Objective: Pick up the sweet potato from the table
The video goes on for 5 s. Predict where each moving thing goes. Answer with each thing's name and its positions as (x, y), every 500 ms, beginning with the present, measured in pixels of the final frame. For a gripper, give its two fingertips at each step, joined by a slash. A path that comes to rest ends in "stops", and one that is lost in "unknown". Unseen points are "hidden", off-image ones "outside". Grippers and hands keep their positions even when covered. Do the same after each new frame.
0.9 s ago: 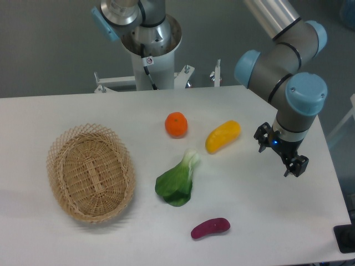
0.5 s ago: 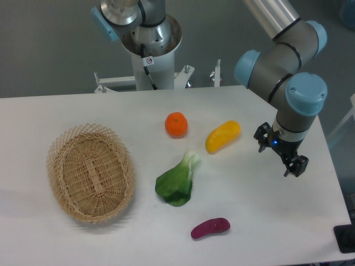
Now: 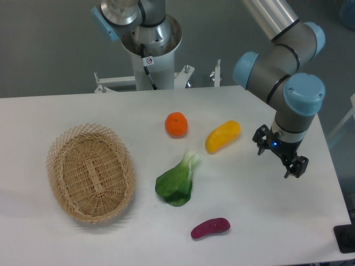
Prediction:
purple sweet potato: (210, 228) (210, 228) (210, 228) (210, 228) (210, 228) (210, 228) (211, 228) (214, 225) (225, 216) (246, 194) (266, 179)
gripper: (286, 174)/(262, 153) (277, 188)/(252, 168) (262, 202)/(239, 181) (243, 216)/(222, 193) (234, 222)/(215, 198) (228, 236)/(208, 212) (218, 237)/(202, 216) (212, 232)/(206, 225) (229, 221)/(222, 214) (247, 199)/(239, 192) (269, 185)/(260, 178)

